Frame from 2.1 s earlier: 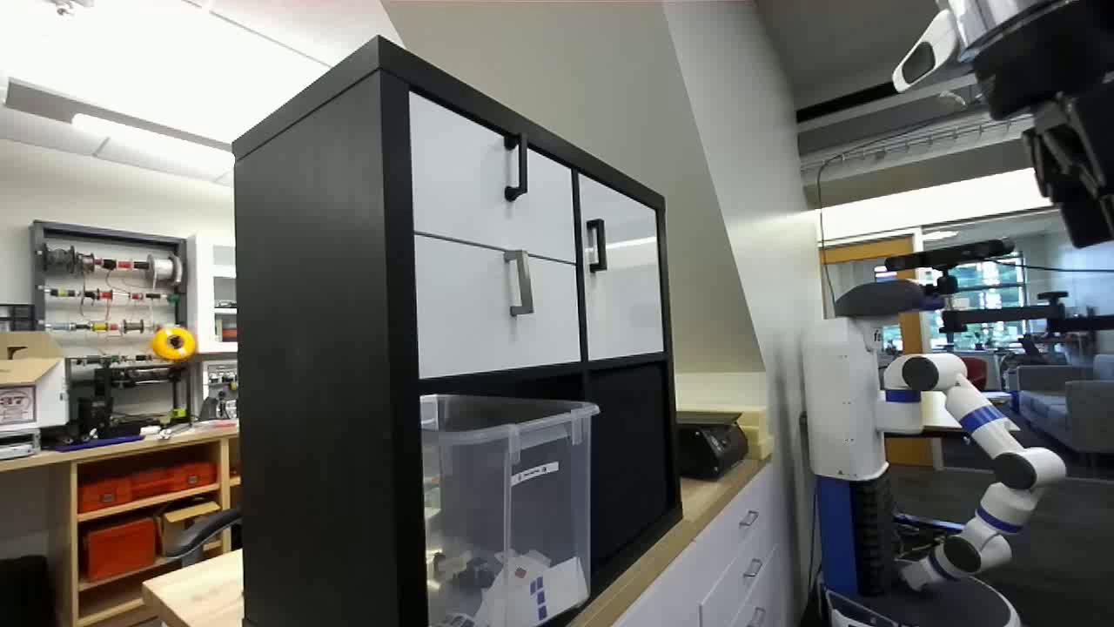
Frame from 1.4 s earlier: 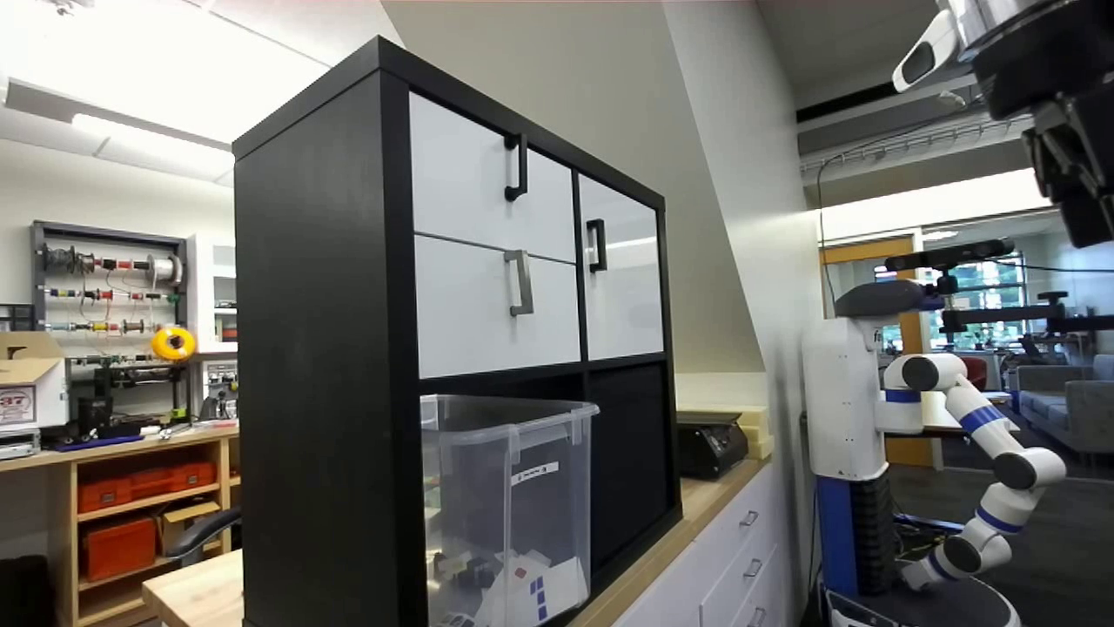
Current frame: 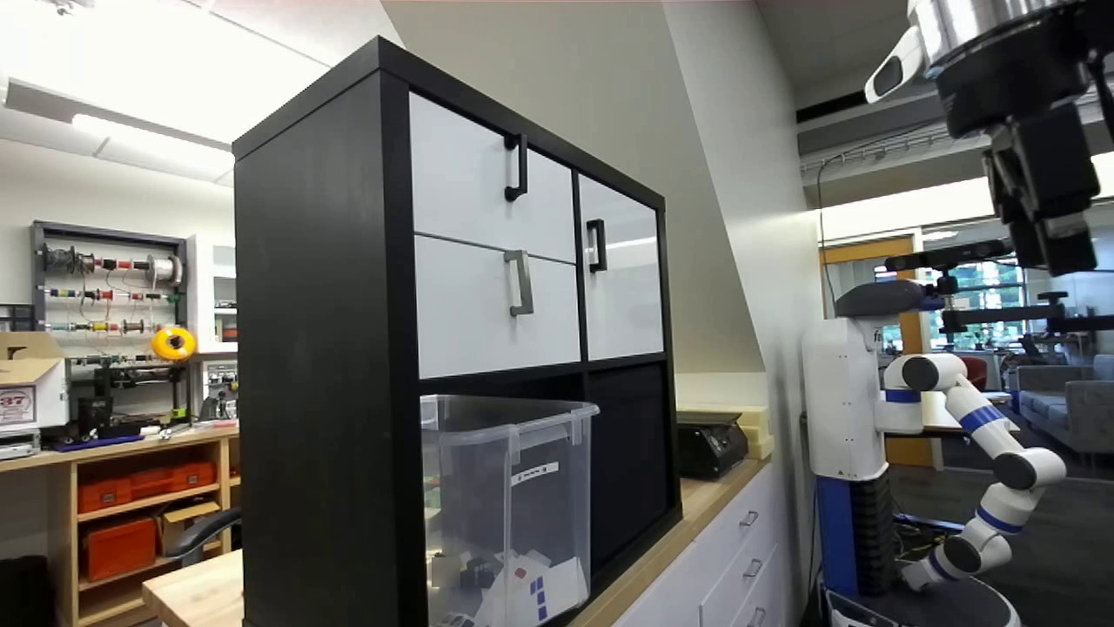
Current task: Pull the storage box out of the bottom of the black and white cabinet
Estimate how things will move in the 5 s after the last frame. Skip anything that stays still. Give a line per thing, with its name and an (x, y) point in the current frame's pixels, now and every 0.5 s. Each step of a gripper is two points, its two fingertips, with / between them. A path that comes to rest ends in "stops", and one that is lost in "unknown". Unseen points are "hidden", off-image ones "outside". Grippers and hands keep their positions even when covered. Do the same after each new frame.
gripper: (1034, 265)/(1068, 271) (922, 324)/(933, 338) (837, 380)/(836, 403) (766, 390)/(757, 415) (750, 393)/(741, 418) (749, 396)/(740, 420) (698, 437)/(684, 465) (647, 440)/(636, 468) (605, 414)/(605, 445) (573, 399)/(587, 435) (543, 368)/(560, 412)

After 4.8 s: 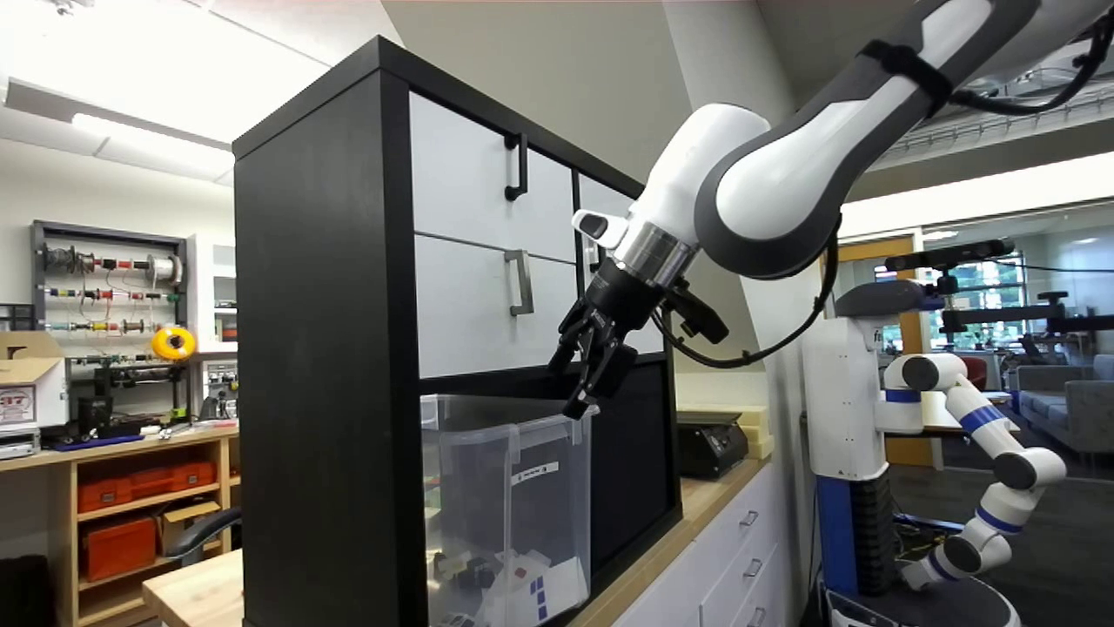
clear plastic storage box: (477, 510) (477, 510) (477, 510) (477, 510) (478, 510) (480, 510) (482, 510) (499, 513) (520, 519) (539, 525) (544, 526)
gripper: (554, 375)/(570, 415) (532, 377)/(552, 425) (522, 401)/(543, 453) (499, 403)/(520, 456) (485, 424)/(503, 471) (481, 448)/(490, 470) (489, 465)/(493, 474) (518, 470)/(523, 478) (548, 463)/(554, 471) (586, 471)/(593, 479) (591, 444)/(614, 468)

